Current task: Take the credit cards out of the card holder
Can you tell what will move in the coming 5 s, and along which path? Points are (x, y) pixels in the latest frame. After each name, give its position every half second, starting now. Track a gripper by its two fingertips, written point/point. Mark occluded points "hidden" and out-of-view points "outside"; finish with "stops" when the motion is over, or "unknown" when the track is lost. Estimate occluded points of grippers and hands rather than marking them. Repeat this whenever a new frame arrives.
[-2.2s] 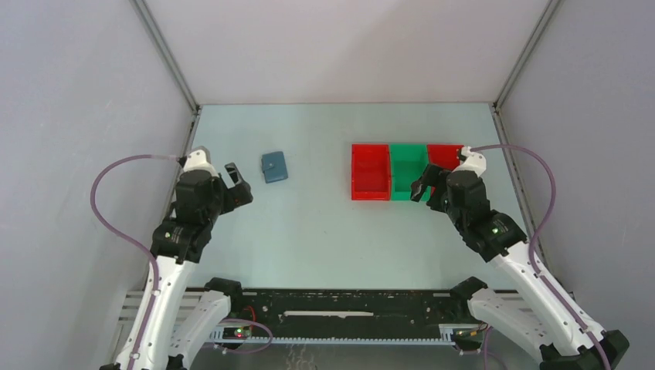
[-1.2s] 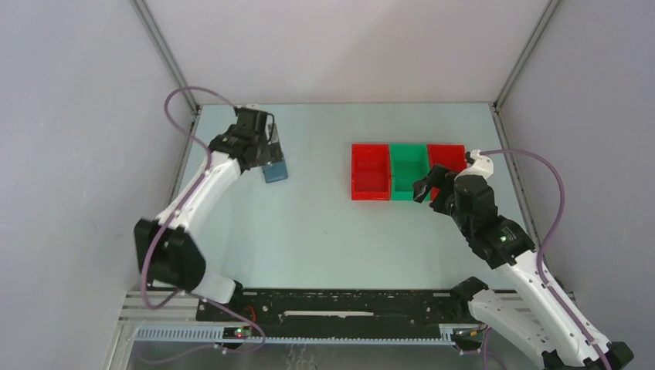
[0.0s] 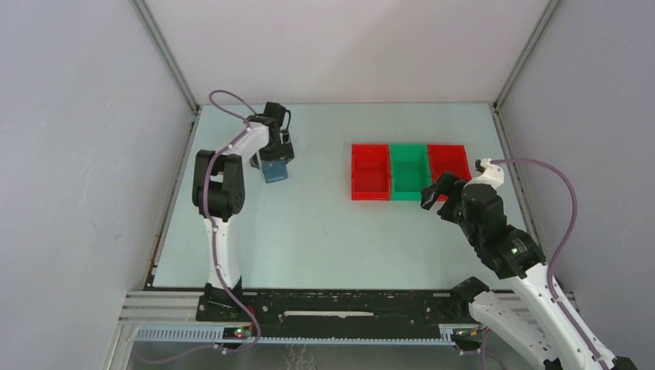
blue card holder: (274, 167) (275, 168) (287, 184) (306, 208) (303, 205) (302, 203) (302, 204) (301, 208) (298, 213) stops
robot's left gripper: (260, 167)/(285, 162) (266, 172)/(286, 167) (279, 190)/(300, 186) (295, 223)/(321, 221) (290, 191)/(311, 191) (290, 195)/(305, 195) (290, 199)/(304, 197) (290, 203)/(302, 201) (289, 208)/(299, 208) stops
robot's right gripper: (424, 191)/(452, 200) (423, 191)/(450, 201) (424, 195)/(451, 205) (418, 204)/(443, 213) (415, 205)/(440, 214) stops

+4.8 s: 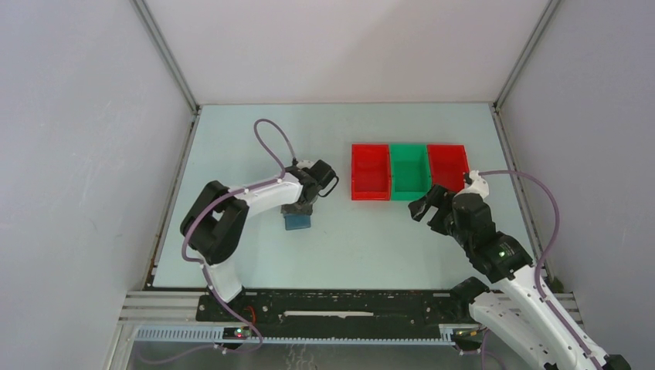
blue card holder: (297, 215) (297, 215) (297, 215) (298, 216) (299, 216) (300, 216) (308, 217) (316, 217) (325, 220) (336, 224) (351, 240)
robot's left gripper: (286, 211)/(297, 212) (294, 211)/(296, 211) (296, 211)/(296, 211) (295, 204)/(297, 204) (285, 214)/(299, 216) (289, 209)/(298, 211) (293, 209)/(293, 209) (307, 210)/(307, 210) (322, 222)/(322, 222) (330, 219)/(330, 219) (325, 226)/(325, 226)
robot's right gripper: (411, 205)/(435, 215) (412, 205)/(436, 215) (405, 208)/(428, 217) (372, 219)/(393, 226) (365, 217)/(386, 224) (368, 218)/(389, 226) (369, 218)/(390, 225) (365, 220)/(386, 228) (342, 224)/(361, 231) (338, 230)/(339, 230) (356, 247)/(356, 247)

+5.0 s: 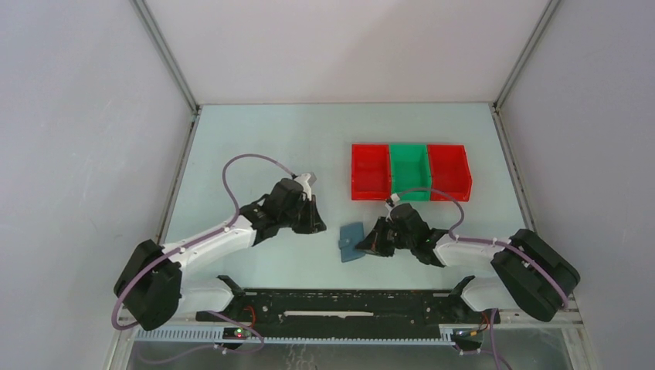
robot's left gripper: (325, 227)/(325, 227) (334, 228)/(350, 231) (349, 235)/(359, 238) (355, 236)/(355, 236) (344, 230)/(344, 230) (342, 233)/(342, 233) (349, 232)/(349, 232) (330, 233)/(330, 233) (309, 233)/(319, 233) (322, 220)/(338, 221) (353, 224)/(366, 229)
robot's right gripper: (357, 248)/(357, 248) (362, 246)/(362, 246) (363, 246)/(363, 246) (364, 246)/(364, 246) (366, 244)/(366, 244) (374, 246)/(388, 252) (374, 242)/(387, 247) (372, 234)/(377, 236) (365, 246)/(372, 248) (363, 242)/(372, 246) (367, 238)/(376, 241)

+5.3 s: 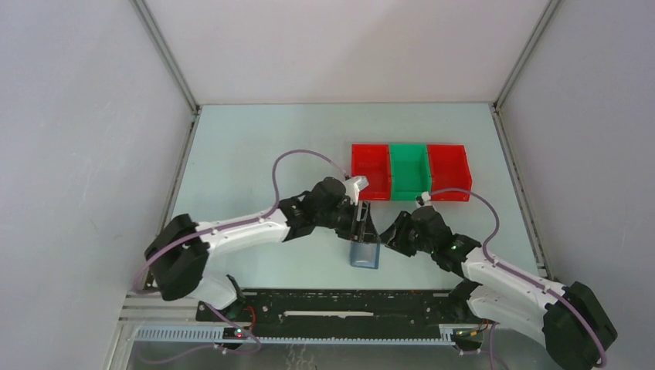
blue card holder: (364, 249) (355, 248) (350, 249) (349, 249) (348, 249) (344, 249) stops
robot's left gripper: (368, 236)/(380, 240) (346, 234)/(359, 234) (342, 241)/(354, 241) (342, 240)/(355, 239) (342, 240)/(355, 239) (337, 236)/(349, 236) (321, 242)/(326, 241) (324, 241)/(329, 240) (308, 221)/(316, 220) (332, 233)/(339, 232) (325, 245)/(332, 244)
robot's right gripper: (377, 239)/(386, 244) (374, 243)/(381, 247) (367, 247)/(374, 251) (366, 241)/(374, 246) (361, 245)/(370, 249) (356, 247)/(363, 250) (348, 245)/(355, 249) (333, 235)/(339, 238) (325, 241)/(331, 244) (347, 235)/(353, 238) (353, 244)/(360, 248)

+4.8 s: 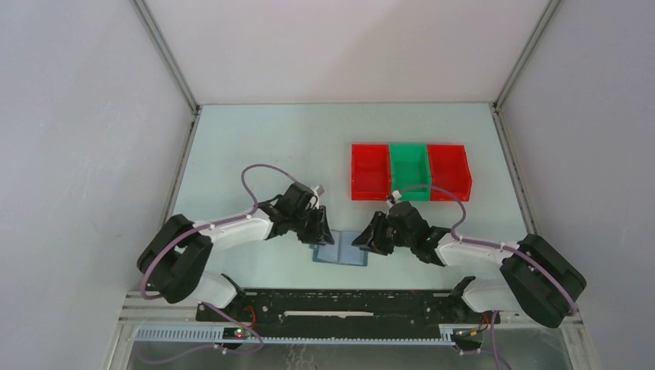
robot's left gripper: (327, 242)/(333, 242) (327, 243)/(334, 243) (325, 243)/(332, 242) (322, 241)/(329, 240) (322, 242)/(328, 241) (323, 241)/(329, 241) (317, 239)/(324, 238) (305, 223)/(313, 221) (322, 234)/(330, 233) stops
robot's right gripper: (353, 243)/(360, 246) (348, 244)/(355, 247) (334, 239)/(340, 242) (351, 235)/(359, 239) (352, 240)/(361, 245) (343, 242)/(351, 247) (331, 236)/(339, 240) (317, 234)/(326, 239) (345, 231)/(353, 235) (351, 243)/(360, 248) (349, 241)/(358, 245)

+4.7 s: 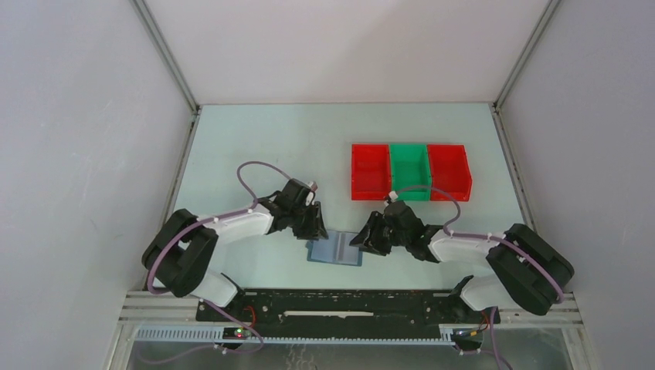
robot's right gripper: (351, 243)/(359, 248) (348, 245)/(357, 249) (345, 247)/(353, 251) (338, 241)/(346, 245) (343, 242)/(354, 246) (346, 238)/(357, 243) (342, 242)/(353, 247) (343, 242)/(353, 246) (344, 243)/(355, 248) (339, 244)/(350, 249) (332, 244)/(342, 248)

